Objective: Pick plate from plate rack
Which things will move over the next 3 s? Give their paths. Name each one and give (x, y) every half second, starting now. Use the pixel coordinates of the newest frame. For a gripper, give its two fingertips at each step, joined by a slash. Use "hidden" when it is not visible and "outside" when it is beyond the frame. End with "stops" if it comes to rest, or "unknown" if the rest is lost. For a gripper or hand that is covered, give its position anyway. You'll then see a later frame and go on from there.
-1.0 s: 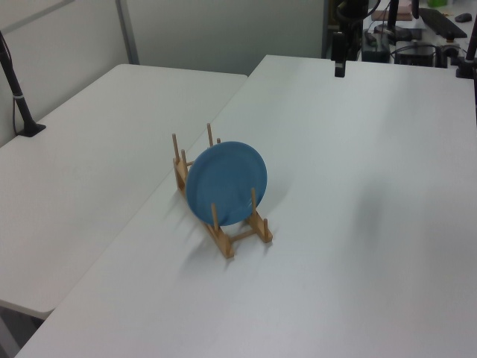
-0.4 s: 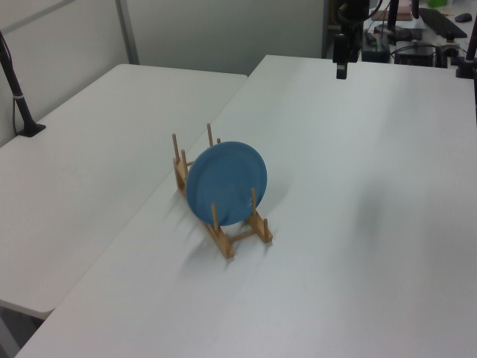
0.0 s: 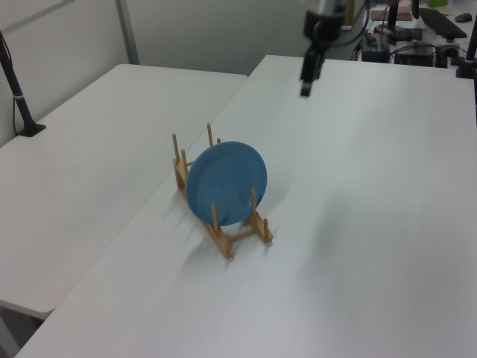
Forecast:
blue plate: (227, 183) (227, 183) (226, 183) (220, 169) (227, 138) (275, 132) (334, 163)
gripper: (313, 82)/(304, 98) (269, 127)/(256, 146) (256, 149)/(250, 160) (250, 145)/(249, 147) (253, 101)/(252, 103) (297, 98)/(296, 99) (343, 130)/(344, 131)

